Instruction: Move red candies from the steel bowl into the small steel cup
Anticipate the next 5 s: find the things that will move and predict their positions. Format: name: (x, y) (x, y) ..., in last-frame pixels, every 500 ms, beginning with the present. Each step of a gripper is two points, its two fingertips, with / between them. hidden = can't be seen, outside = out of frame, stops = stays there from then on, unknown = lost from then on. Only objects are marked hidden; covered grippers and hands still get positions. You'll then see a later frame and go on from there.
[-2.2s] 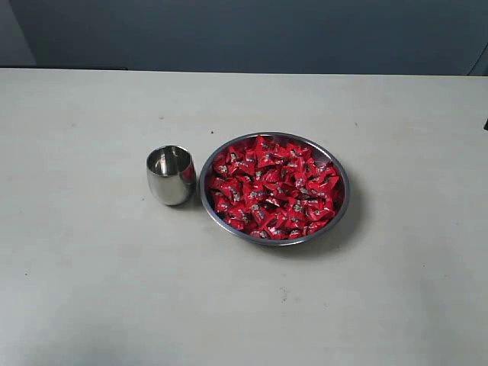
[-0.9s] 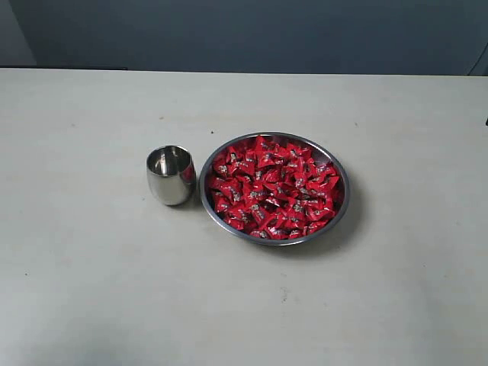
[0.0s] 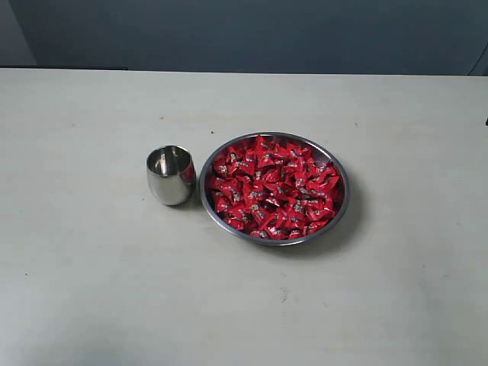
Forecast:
robot's right gripper: outside outside outside (486, 139)/(486, 139) (435, 121)/(435, 121) (421, 89)/(421, 89) (418, 90)/(418, 90) (419, 82)/(419, 82) stops

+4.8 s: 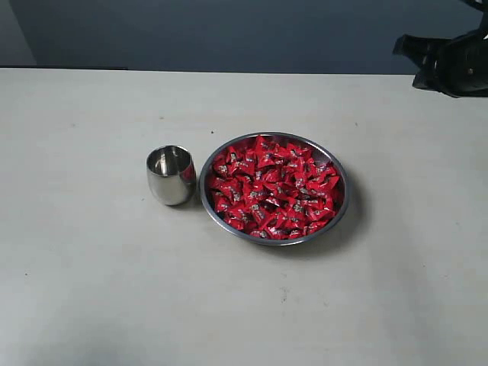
robot's right gripper: (419, 81)/(419, 81) (419, 80)/(419, 80) (419, 80)/(419, 80) (419, 80)/(419, 80) (419, 80)/(419, 80) (420, 78)/(420, 78) (421, 75)/(421, 75) (422, 72)/(422, 72) stops

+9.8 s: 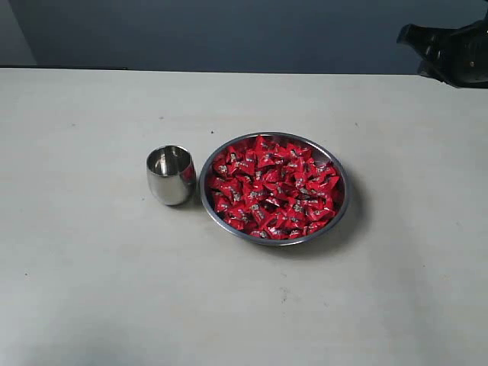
robot's right gripper: (424, 68)/(424, 68) (424, 68)/(424, 68) (424, 68)/(424, 68) (424, 68)/(424, 68) (424, 68)/(424, 68) (424, 67)/(425, 67) (424, 67)/(425, 67) (425, 67)/(425, 67) (425, 67)/(425, 67) (414, 95)/(414, 95) (391, 117)/(391, 117)

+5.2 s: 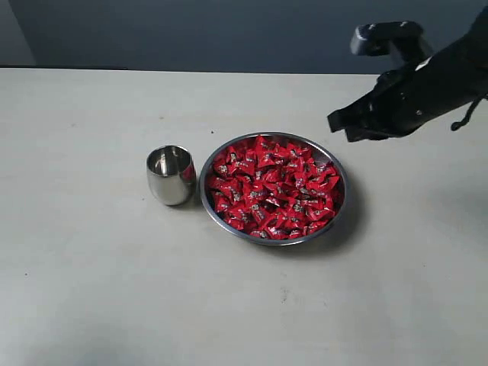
red wrapped candy: (254, 194) (254, 194) (254, 196) (255, 201) (253, 190) (249, 182) (221, 155) (189, 137) (163, 161) hidden hidden
robot's right gripper: (351, 133)/(351, 133) (257, 184)/(275, 176) (236, 193)/(253, 181) (243, 204)/(258, 194) (246, 185)/(246, 185) (239, 176)/(239, 176) (217, 133)/(217, 133) (164, 127)/(164, 127) (154, 144)/(177, 137) (224, 138)/(248, 132) (241, 175)/(265, 166)

